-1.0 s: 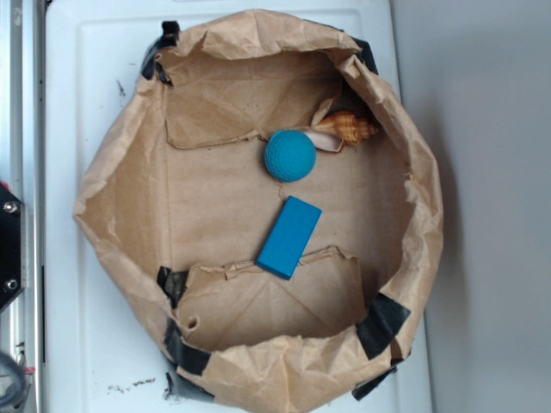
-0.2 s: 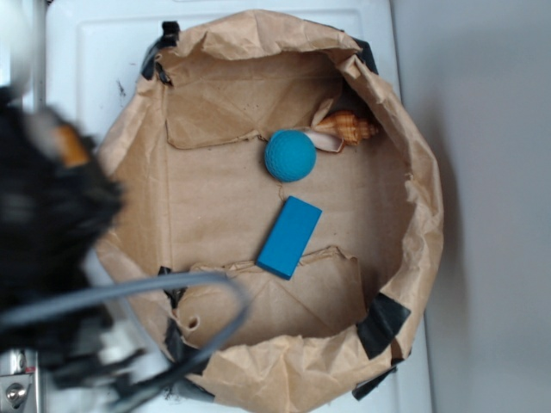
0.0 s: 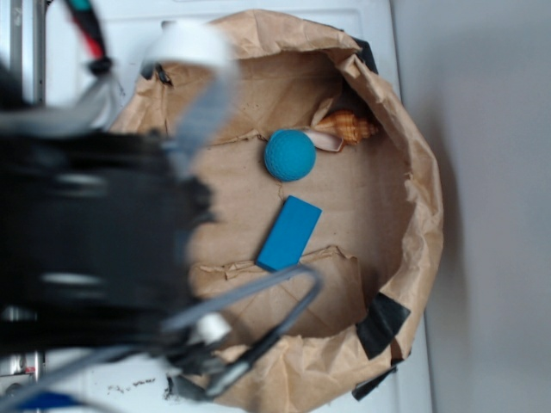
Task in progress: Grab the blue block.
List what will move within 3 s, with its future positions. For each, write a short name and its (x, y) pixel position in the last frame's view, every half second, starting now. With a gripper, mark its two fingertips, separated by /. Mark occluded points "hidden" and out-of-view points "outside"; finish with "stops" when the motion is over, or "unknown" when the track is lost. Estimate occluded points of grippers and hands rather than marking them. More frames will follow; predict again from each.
black robot gripper: (185, 353)/(142, 142) (204, 349)/(169, 143) (245, 317)/(215, 151) (279, 277)/(253, 146) (305, 284)/(277, 170) (311, 290)/(281, 192) (311, 290)/(281, 194)

